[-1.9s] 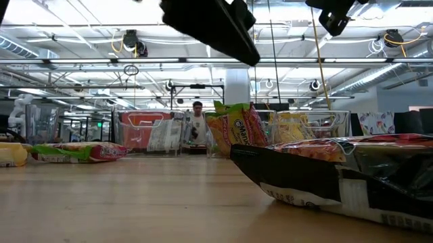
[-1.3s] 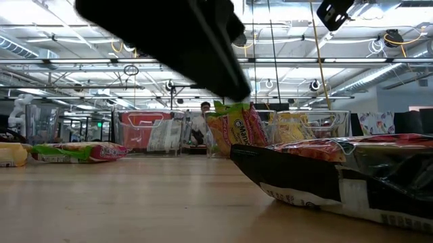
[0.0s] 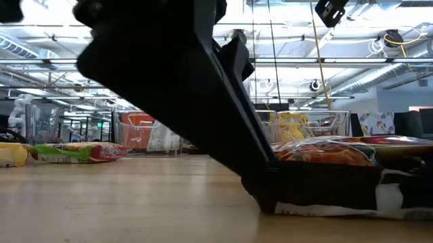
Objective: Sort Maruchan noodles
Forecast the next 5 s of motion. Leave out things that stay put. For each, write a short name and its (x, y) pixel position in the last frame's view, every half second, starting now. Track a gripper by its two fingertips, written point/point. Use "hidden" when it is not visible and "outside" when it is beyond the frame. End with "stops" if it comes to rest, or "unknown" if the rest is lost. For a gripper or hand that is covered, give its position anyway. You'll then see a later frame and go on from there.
black Maruchan Fire Noodle packet: (362, 178) (362, 178) (362, 178) (362, 178) (362, 178) (362, 178) (371, 178) (373, 177) (369, 173) (348, 152) (307, 96)
robot's left gripper: (258, 160)/(247, 162) (286, 77)/(281, 57) (259, 123)/(254, 110) (266, 110)/(276, 81) (249, 157)/(259, 143) (241, 161)/(251, 148) (254, 165)/(266, 151) (268, 205)/(285, 196) (269, 200)/(272, 199) (290, 130)/(291, 129) (249, 40)/(249, 40)

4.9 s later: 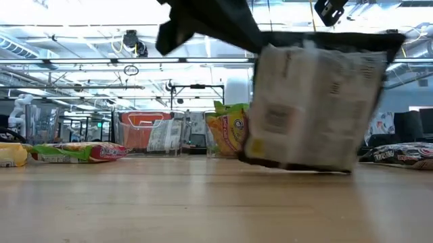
black Maruchan Fire Noodle packet: (318, 102) (265, 72) (216, 48) (184, 60) (171, 77) (178, 85) (180, 97) (180, 106) (178, 113) (176, 120) (174, 127)
clear plastic bin: (150, 134) (150, 134) (150, 134) (150, 134) (150, 134) (150, 134) (150, 134) (150, 134) (152, 134) (155, 134) (158, 134)
robot's left gripper: (260, 48)/(260, 48) (223, 18)/(223, 18) (202, 3)/(202, 3) (175, 23)/(175, 23) (167, 52)/(167, 52) (171, 56)/(171, 56) (176, 71)/(176, 71) (173, 78)/(173, 78) (169, 96)/(169, 96) (175, 99)/(175, 99) (171, 101)/(171, 101)

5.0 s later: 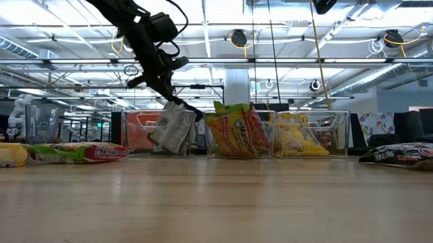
black Maruchan Fire Noodle packet: (174, 127) (175, 126) (176, 126) (173, 130) (175, 132) (173, 134) (172, 136) stops
robot's left gripper: (171, 101)/(171, 101) (173, 100)/(173, 100) (173, 99)/(173, 99) (168, 105)/(168, 105) (170, 110)/(170, 110) (166, 112)/(168, 111) (169, 108)/(171, 106) (165, 52)/(166, 50) (108, 3)/outside outside outside
robot's right gripper: outside outside outside outside outside outside outside outside outside outside (155, 39)/(160, 51)

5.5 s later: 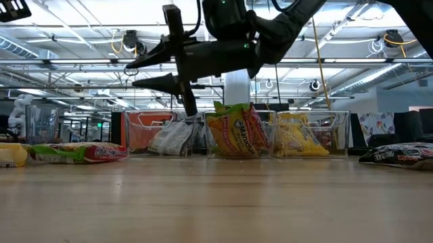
robot's right gripper: (126, 65)/(131, 80) (123, 61)/(128, 77) (121, 55)/(125, 73) (119, 47)/(122, 64) (119, 45)/(122, 63) (119, 45)/(122, 62) (124, 1)/(124, 20) outside outside outside outside

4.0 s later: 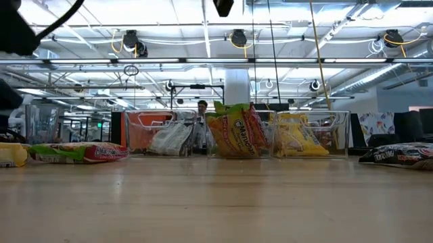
black Maruchan Fire Noodle packet: hidden hidden hidden hidden hidden hidden hidden hidden hidden (17, 150) (64, 120)
robot's left gripper: outside outside outside outside outside outside outside outside outside outside (86, 92)/(86, 92)

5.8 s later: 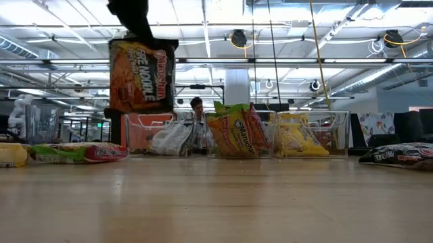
black Maruchan Fire Noodle packet: (142, 77) (164, 67) (166, 74) (169, 103) (167, 124) (166, 130) (164, 133) (163, 137) stops
robot's left gripper: (154, 48)/(154, 48) (168, 44)/(168, 44) (172, 53)/(172, 53) (178, 81)/(178, 81) (178, 103)/(178, 103) (180, 107)/(180, 107) (180, 110)/(180, 110) (174, 110)/(174, 110) (155, 61)/(155, 60) (128, 30)/(127, 28) (111, 30)/(110, 28)
robot's right gripper: outside outside outside outside outside outside outside outside outside (308, 6)/(305, 16) (386, 37)/(380, 49)

